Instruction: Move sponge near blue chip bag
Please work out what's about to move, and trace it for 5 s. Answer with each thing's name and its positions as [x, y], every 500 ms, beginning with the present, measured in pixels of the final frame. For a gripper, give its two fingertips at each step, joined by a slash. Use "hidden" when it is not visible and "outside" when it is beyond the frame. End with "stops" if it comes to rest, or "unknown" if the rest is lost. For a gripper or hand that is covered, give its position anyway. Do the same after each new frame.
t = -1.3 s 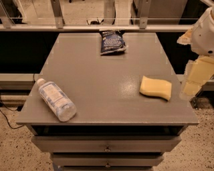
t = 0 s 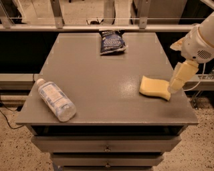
yellow sponge: [156, 88] [156, 88] [156, 88] [157, 82] [157, 76] [158, 71] [157, 66] [155, 60] [147, 52] [139, 49] [135, 49]
robot gripper with yellow fingers: [171, 91]/[171, 47] [165, 96]/[169, 57] [158, 100]/[166, 66] [158, 92]/[163, 67] [157, 85]/[161, 68] [157, 78]/[159, 67] [156, 73]/[159, 62] [154, 67]/[156, 57] [146, 58]/[148, 49] [138, 55]/[140, 46] [134, 54]/[136, 46]

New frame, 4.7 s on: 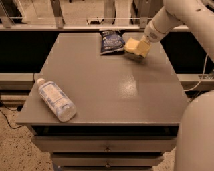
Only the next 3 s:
yellow sponge: [136, 48] [134, 48] [131, 47] [129, 46] [129, 48] stops
blue chip bag: [113, 42] [110, 41] [108, 39] [106, 38] stops
robot gripper with yellow fingers: [135, 53]/[138, 45] [133, 54]/[135, 46] [130, 53]/[132, 45] [128, 52]/[130, 44] [127, 56]/[132, 42] [128, 58]/[135, 39] [133, 56]/[141, 34]

